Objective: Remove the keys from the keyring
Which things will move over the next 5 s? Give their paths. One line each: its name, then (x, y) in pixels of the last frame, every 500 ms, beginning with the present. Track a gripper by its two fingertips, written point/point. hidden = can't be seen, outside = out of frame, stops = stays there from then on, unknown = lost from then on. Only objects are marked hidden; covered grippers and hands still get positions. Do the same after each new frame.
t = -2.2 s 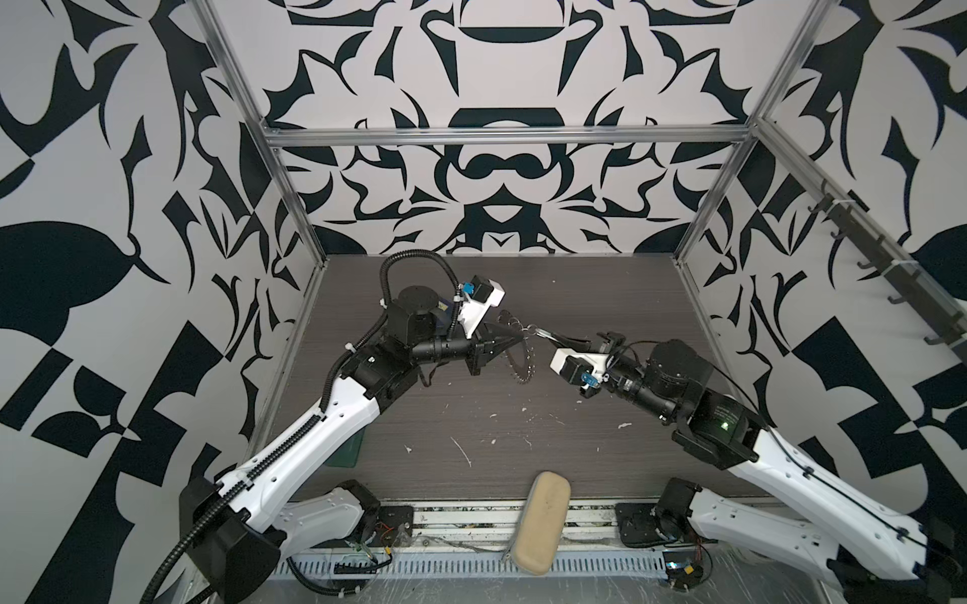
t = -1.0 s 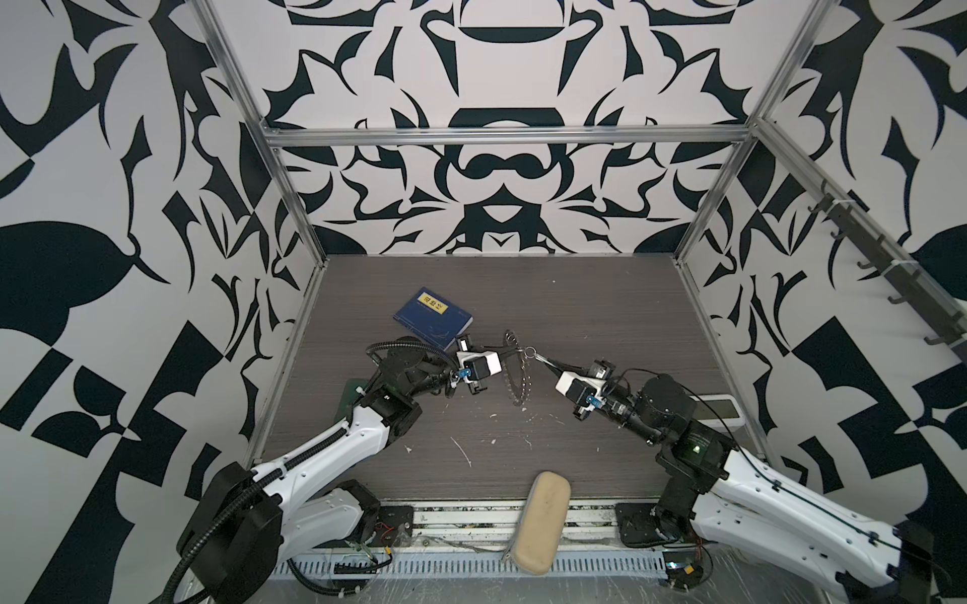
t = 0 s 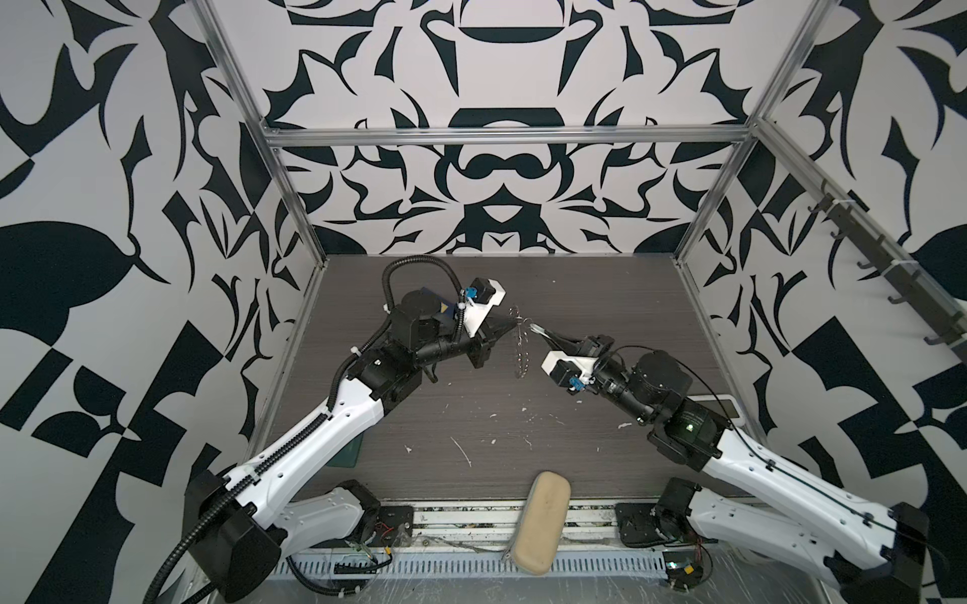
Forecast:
large metal keyring with small rings: (521, 343) (509, 330) (501, 344) (495, 351) (497, 346) (497, 348) (496, 353) (503, 364) (505, 376) (511, 390) (507, 392)
small silver key: (539, 331) (530, 315) (516, 318) (509, 319) (507, 316) (512, 323) (521, 333) (511, 342) (494, 354) (503, 366) (507, 370)
robot's left gripper: (514, 319)/(514, 320) (505, 311)/(505, 311) (496, 326)/(496, 326) (496, 327)/(496, 327) (497, 326)/(497, 326) (498, 331)/(498, 331) (497, 330)/(497, 330) (487, 332)/(487, 332) (493, 354)/(493, 354) (498, 366)/(498, 367) (501, 370)/(501, 371)
robot's right gripper: (544, 334)/(545, 332) (534, 317)/(535, 316) (520, 322)/(520, 320) (510, 319)/(510, 318) (511, 314)/(511, 313) (496, 317)/(496, 315) (526, 334)/(526, 333) (538, 337)/(544, 321) (520, 349)/(524, 334) (511, 369)/(513, 354) (505, 369)/(505, 368)

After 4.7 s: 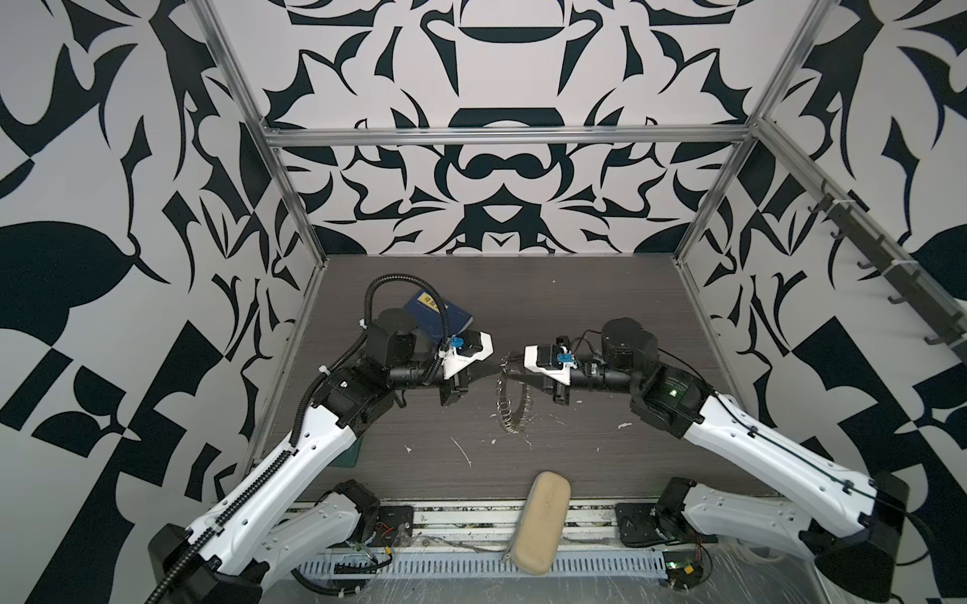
robot's right gripper: (507, 374)/(509, 359) (505, 371)/(505, 370) (508, 371)/(508, 370) (508, 371)/(509, 370) (508, 370)/(508, 370) (508, 372)/(508, 371) (522, 379)/(526, 359) (513, 384)/(517, 365) (512, 391)/(515, 368) (502, 392)/(506, 369) (510, 374)/(510, 373)

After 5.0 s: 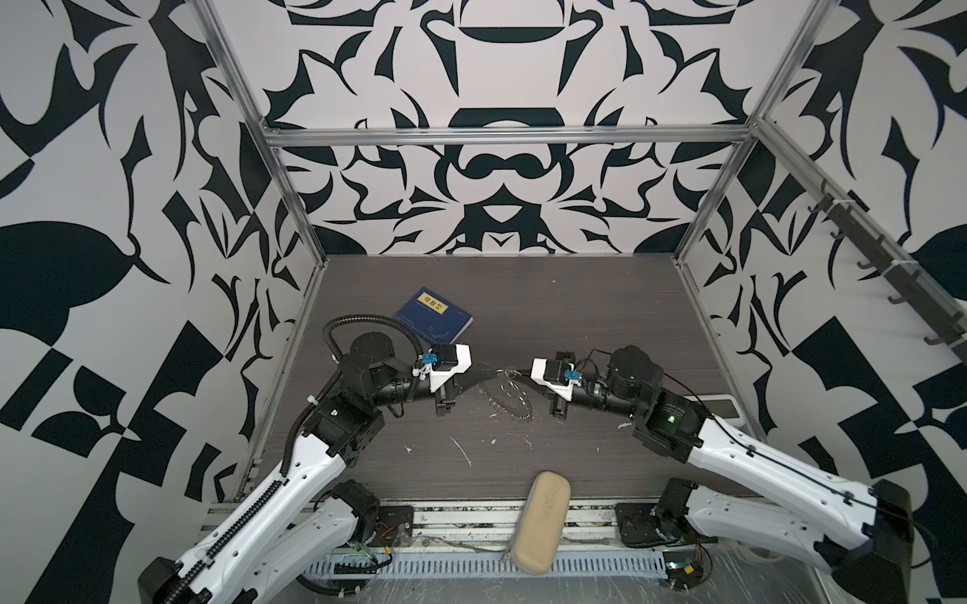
large metal keyring with small rings: (505, 394) (500, 393) (499, 382) (502, 355) (507, 351) (497, 349) (497, 330) (496, 317) stops
small silver key: (511, 374) (514, 372) (517, 361) (521, 338) (520, 325) (514, 322) (516, 308) (512, 290) (508, 285) (504, 282) (502, 279)
robot's left gripper: (496, 372)/(497, 373) (494, 375)/(494, 375) (498, 356)/(498, 357) (500, 336)/(500, 336) (496, 323)/(496, 323) (490, 323)/(490, 323) (496, 306)/(497, 306) (491, 296)/(492, 296) (490, 292)/(491, 292) stops
robot's right gripper: (511, 374)/(511, 373) (511, 376)/(511, 375) (519, 359)/(519, 358) (525, 336)/(525, 335) (523, 322)/(523, 321) (516, 322)/(517, 321) (524, 305)/(524, 304) (515, 288)/(515, 287) (509, 283)/(510, 283) (504, 281)/(504, 281) (501, 278)/(502, 277)

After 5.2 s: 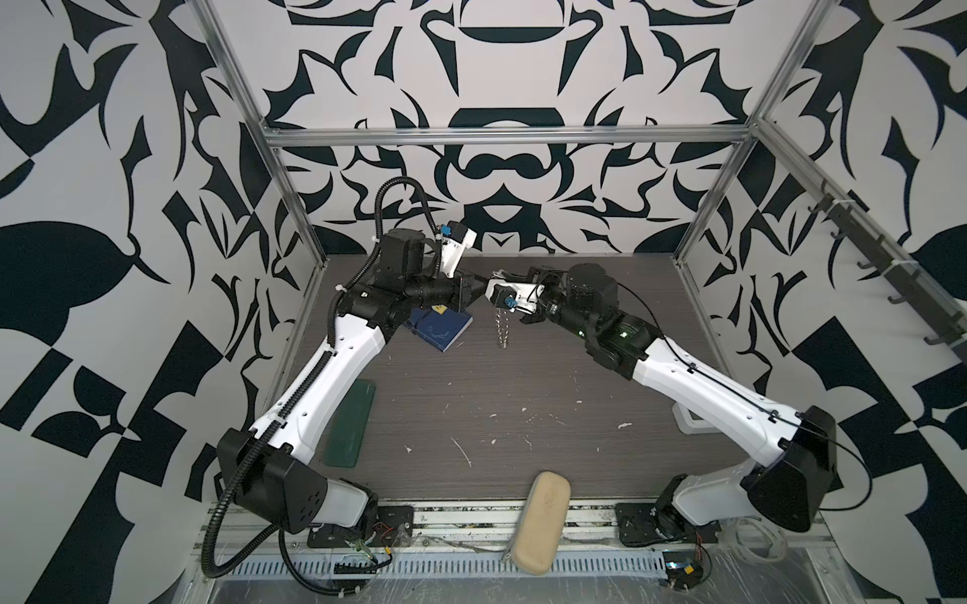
large metal keyring with small rings: (502, 311) (497, 307) (497, 308) (503, 317) (508, 346) (495, 335) (494, 339) (498, 350) (496, 355) stops
small silver key: (502, 278) (502, 276) (503, 276) (511, 289) (515, 322) (503, 321) (500, 328) (500, 339) stops
robot's left gripper: (494, 285)/(494, 285) (495, 285)/(495, 285) (493, 281)/(494, 281) (495, 280)/(496, 281) (499, 319)/(500, 319) (493, 314)/(494, 314) (495, 323)/(495, 323) (496, 332)/(496, 332) (495, 334)/(495, 334) stops
robot's right gripper: (501, 276)/(502, 275) (502, 277)/(502, 276) (509, 275)/(509, 274) (520, 283)/(520, 282) (524, 328)/(525, 327) (527, 345)/(531, 333) (518, 334)/(522, 320) (503, 336)/(505, 324) (500, 340)/(501, 330) (501, 337)/(501, 336) (502, 340)/(502, 339)

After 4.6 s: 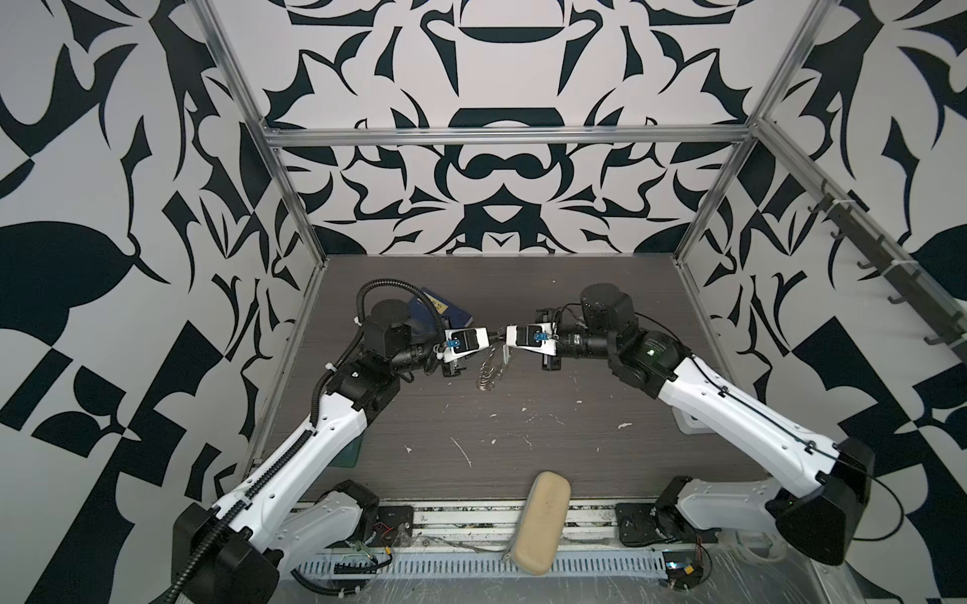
robot's right gripper: (502, 338)/(502, 338) (502, 340)/(502, 339) (501, 338)/(501, 337) (513, 348)/(516, 330) (509, 348)/(513, 329) (509, 341)/(513, 321) (504, 344)/(504, 333) (501, 345)/(501, 335) stops

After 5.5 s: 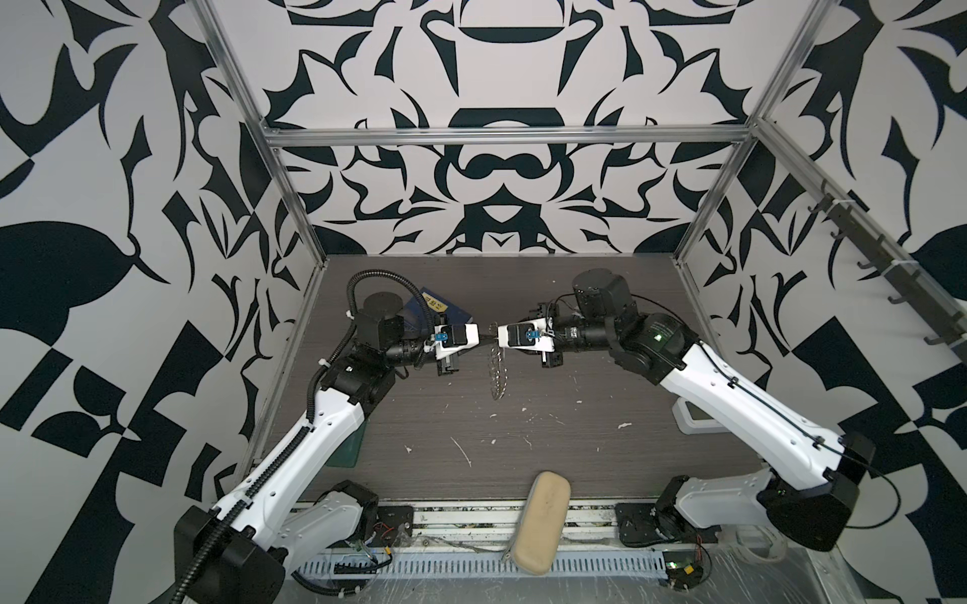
large metal keyring with small rings: (499, 362) (498, 359) (498, 355) (497, 351) (496, 347) (494, 346) (489, 341) (492, 336) stops
small silver key: (497, 340) (498, 336) (498, 332) (499, 329) (500, 327) (500, 325) (500, 319) (501, 311) stops
robot's left gripper: (494, 338)/(494, 339) (492, 331)/(492, 331) (492, 329)/(492, 329) (492, 328)/(492, 329) (490, 324)/(490, 325) (489, 323)/(489, 323) (487, 316)/(487, 316) (488, 313)/(488, 314) (488, 310)/(489, 313) (488, 308)/(489, 312) (485, 303)/(485, 304)
robot's right gripper: (499, 342)/(499, 333) (514, 345)/(516, 329) (503, 346)/(508, 325) (491, 340)/(496, 319) (497, 329)/(497, 328) (506, 326)/(506, 325) (502, 315)/(503, 313) stops

